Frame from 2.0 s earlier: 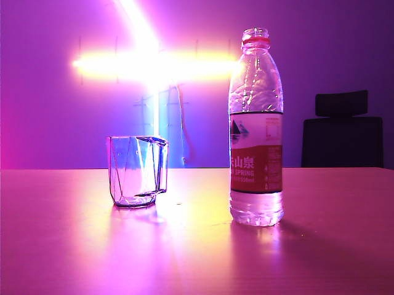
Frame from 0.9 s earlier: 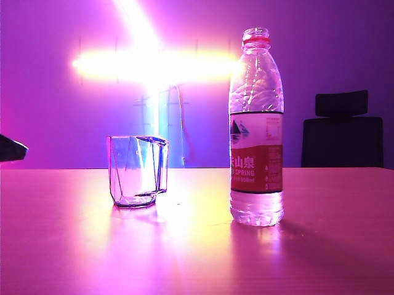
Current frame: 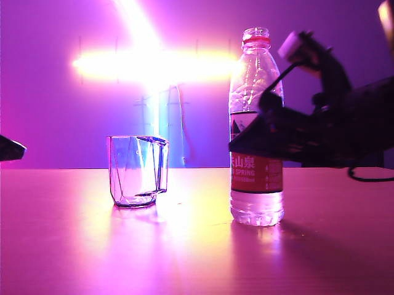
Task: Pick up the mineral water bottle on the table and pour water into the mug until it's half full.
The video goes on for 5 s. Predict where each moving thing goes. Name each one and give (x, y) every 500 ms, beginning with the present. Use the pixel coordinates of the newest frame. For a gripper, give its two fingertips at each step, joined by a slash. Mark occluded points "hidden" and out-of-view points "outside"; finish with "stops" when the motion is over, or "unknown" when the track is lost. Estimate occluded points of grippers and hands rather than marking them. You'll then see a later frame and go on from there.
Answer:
clear water bottle with red label: (256, 128) (255, 128) (248, 125) (217, 119) (205, 121) (210, 120) (214, 120) (218, 120) (218, 119) (218, 117) (215, 116)
robot's left gripper: (27, 148)/(27, 148) (27, 148)/(27, 148) (16, 139)/(16, 139) (10, 124)/(10, 124) (9, 118)/(9, 118) (8, 111)/(8, 111) stops
robot's right gripper: (233, 146)/(274, 153) (230, 161)/(261, 164) (229, 156)/(249, 156) (218, 147)/(230, 134) (222, 147)/(225, 128) (232, 142)/(232, 122) (234, 136)/(232, 116) (238, 134)/(234, 114) (239, 130)/(235, 110) (239, 129)/(235, 109) (235, 129)/(232, 109)

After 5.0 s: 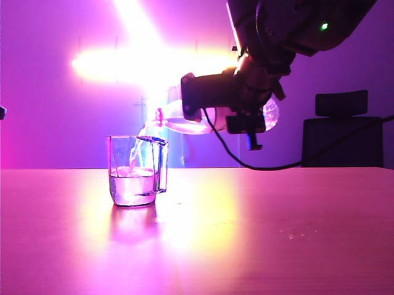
clear water bottle with red label: (215, 116) (216, 106) (216, 69) (242, 114) (267, 129) (268, 128) (272, 128) stops
robot's left gripper: (7, 110)/(7, 110) (7, 110)/(7, 110) (7, 110)/(7, 110) (1, 110)/(1, 110) (1, 110)/(1, 110) (1, 110)/(1, 110) (1, 110)/(1, 110) outside outside stops
robot's right gripper: (235, 129)/(232, 109) (235, 132)/(238, 114) (220, 99)/(235, 88) (229, 143)/(249, 143) (247, 159)/(274, 164) (238, 159)/(285, 167) (252, 153)/(301, 162) (281, 118)/(332, 133) (370, 65)/(381, 71) outside outside

